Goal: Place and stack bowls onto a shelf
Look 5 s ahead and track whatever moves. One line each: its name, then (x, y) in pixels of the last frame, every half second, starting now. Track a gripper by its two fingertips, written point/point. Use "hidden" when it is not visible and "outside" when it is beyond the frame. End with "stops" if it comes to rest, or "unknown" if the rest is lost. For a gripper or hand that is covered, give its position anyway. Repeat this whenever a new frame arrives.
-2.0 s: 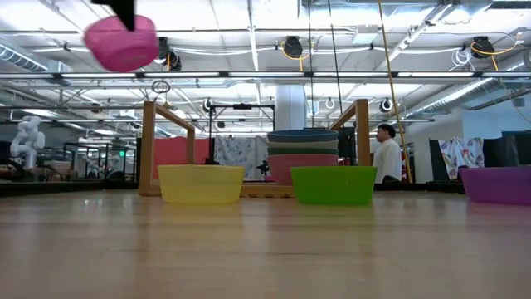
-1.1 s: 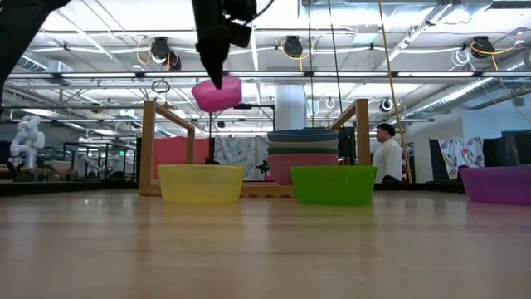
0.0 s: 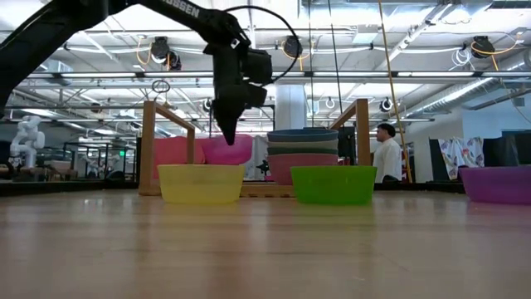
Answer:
pink plastic bowl: (227, 150) (222, 172) (222, 177) stops
robot's left gripper: (231, 143)/(231, 143) (226, 170)/(226, 170) (224, 173)/(224, 173) (227, 146)/(228, 145) (220, 63)/(220, 61) (193, 32)/(193, 29) (179, 33)/(179, 30) stops
robot's right gripper: outside outside outside outside outside (416, 4)/(410, 13) (453, 65)/(445, 72) (472, 132)/(462, 135) (465, 151)/(457, 154) (477, 164)/(469, 166) (481, 173)/(472, 174)

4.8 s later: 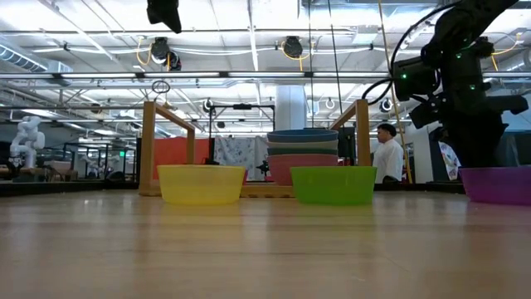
purple plastic bowl: (505, 185) (501, 185) (497, 185) (454, 124) (400, 70) (344, 58) (288, 54) (256, 51) (259, 47) (262, 44) (265, 45)
robot's left gripper: (179, 33)/(179, 30) (179, 33)/(179, 30) (179, 33)/(179, 30) (174, 34)/(173, 31) (168, 35)/(168, 32) (162, 36)/(162, 33) (161, 36)/(160, 33) (159, 37)/(158, 34) (188, 19)/(185, 17) (202, 27)/(200, 27) (203, 38)/(202, 38)
robot's right gripper: (479, 168)/(470, 170) (470, 179)/(462, 180) (468, 182)/(467, 182) (436, 125)/(436, 125) (394, 63)/(394, 63) (324, 53)/(324, 53) (272, 55)/(272, 55) (261, 60)/(261, 60) stops

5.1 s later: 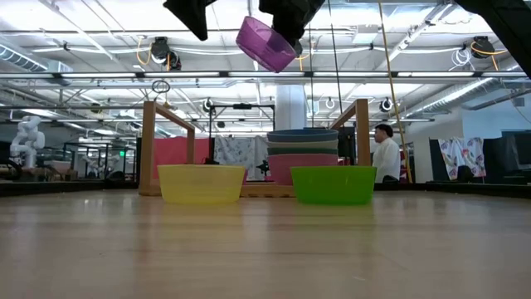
purple plastic bowl: (265, 45) (274, 58) (282, 70) (287, 77) (286, 76) (287, 76) (281, 75) (265, 71) (248, 78) (238, 82) (237, 81)
robot's left gripper: (205, 41)/(204, 41) (211, 38)/(209, 38) (218, 34)/(216, 35) (229, 25)/(226, 25) (225, 26)/(224, 26) (232, 37)/(232, 37) (211, 53)/(210, 53) (176, 62)/(176, 62) (156, 33)/(156, 33) (146, 18)/(146, 18) (149, 19)/(147, 15)
robot's right gripper: (263, 57)/(263, 57) (273, 66)/(273, 66) (281, 87)/(281, 87) (281, 86)/(281, 86) (280, 85)/(280, 85) (279, 85)/(279, 85) (279, 84)/(279, 84) (259, 75)/(259, 75) (243, 80)/(243, 80) (234, 90)/(234, 90) (234, 90)/(234, 90)

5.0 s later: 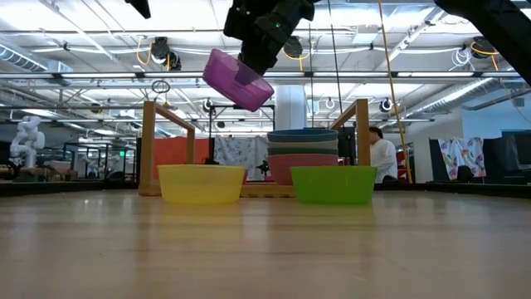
purple plastic bowl: (237, 81) (238, 81) (241, 76) (224, 68) (222, 65) (220, 67) (223, 68) (225, 68) (227, 69) (229, 68) (231, 72)
robot's left gripper: (149, 19)/(147, 15) (157, 13)/(149, 11) (185, 4)/(177, 5) (200, 30)/(192, 30) (203, 36)/(194, 37) (199, 45)/(191, 45) (198, 41)/(190, 41) (200, 37)/(191, 35) (201, 37)/(199, 36) (209, 38)/(206, 38) (209, 43)/(207, 42)

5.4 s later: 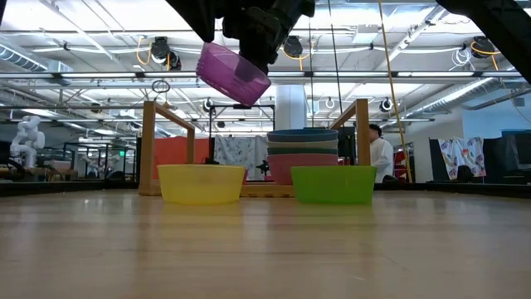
purple plastic bowl: (233, 75) (235, 77) (236, 79) (246, 79) (241, 84) (239, 80) (237, 78) (237, 80) (248, 93) (251, 98) (245, 105)
robot's left gripper: (211, 43)/(209, 42) (210, 42)/(209, 42) (214, 49)/(208, 47) (216, 45)/(208, 44) (214, 43)/(205, 41) (213, 42)/(204, 39) (209, 35)/(199, 32) (212, 47)/(202, 45) (210, 58)/(200, 57) (208, 56)/(197, 56) (207, 54)/(196, 53)
robot's right gripper: (233, 88)/(233, 88) (233, 88)/(233, 88) (234, 89)/(234, 89) (238, 97)/(238, 97) (230, 96)/(230, 96) (234, 97)/(234, 97) (236, 97)/(236, 97) (234, 100)/(234, 100) (242, 106)/(242, 107) (241, 108)/(241, 108) (242, 112)/(242, 112)

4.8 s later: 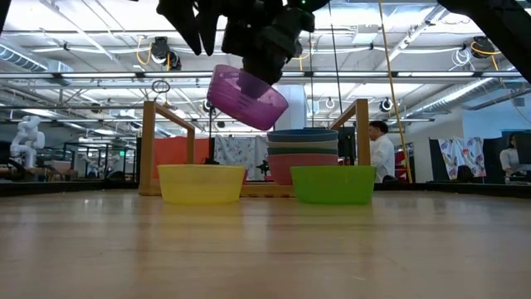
purple plastic bowl: (246, 97) (244, 118) (248, 108) (253, 97) (255, 92) (249, 111) (245, 120) (242, 112) (241, 101) stops
robot's left gripper: (209, 55)/(198, 55) (215, 56)/(205, 56) (207, 60)/(198, 59) (200, 69)/(190, 68) (215, 54)/(205, 53) (220, 55)/(213, 52) (224, 61)/(227, 58) (204, 85)/(213, 85) (214, 84)/(223, 83) (220, 83)/(229, 82) (211, 84)/(220, 83)
robot's right gripper: (239, 108)/(239, 108) (250, 132)/(250, 132) (249, 130)/(249, 130) (250, 111)/(250, 111) (249, 107)/(249, 107) (254, 121)/(254, 121) (253, 122)/(253, 122) (248, 111)/(248, 111) (248, 102)/(248, 102) stops

